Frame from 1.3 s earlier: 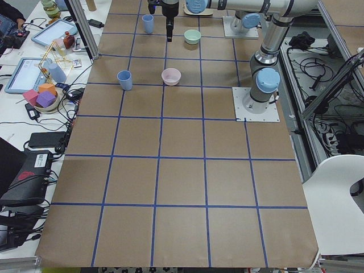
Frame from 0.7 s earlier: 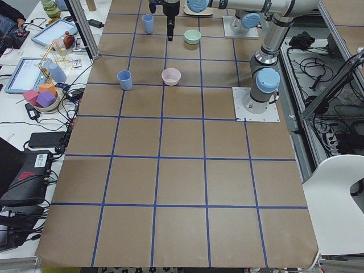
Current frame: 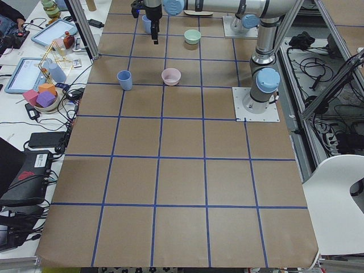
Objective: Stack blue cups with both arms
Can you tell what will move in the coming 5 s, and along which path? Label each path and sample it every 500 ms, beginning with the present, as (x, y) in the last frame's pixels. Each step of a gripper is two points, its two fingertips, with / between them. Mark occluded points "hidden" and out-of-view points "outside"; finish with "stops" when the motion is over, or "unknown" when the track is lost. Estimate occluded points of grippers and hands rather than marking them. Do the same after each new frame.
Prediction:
blue cup: (125, 81) (125, 81) (125, 81) (127, 78) (137, 61) (147, 46) (152, 49) stops
robot's left gripper: (156, 45)/(157, 34) (132, 65)/(134, 55) (125, 76)/(127, 69) (126, 73)/(126, 73) (135, 51)/(135, 50) (147, 40)/(147, 40) (152, 45)/(152, 43) (157, 39)/(157, 31) (161, 31)/(164, 21) (168, 39)/(169, 28) (169, 40)/(169, 29)
robot's right gripper: outside outside outside outside outside outside outside outside outside (146, 8)/(147, 1) (145, 17)/(147, 10)

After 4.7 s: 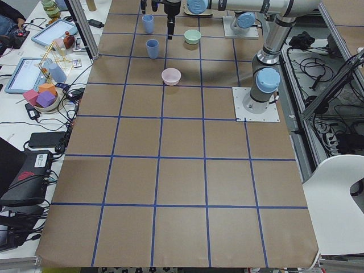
blue cup: (148, 24) (147, 23) (146, 22) (146, 22) (147, 21) (148, 27) (150, 34) (151, 37) (151, 40) stops
robot's right gripper: (144, 13)/(145, 6) (146, 19)/(147, 13) (147, 19)/(147, 18) (148, 15)/(148, 15) (147, 17)/(147, 16) (150, 23)/(150, 22) (151, 29)/(152, 28) (151, 31)/(151, 30) (151, 33)/(151, 32) (149, 33)/(151, 28) (148, 11)/(150, 4)

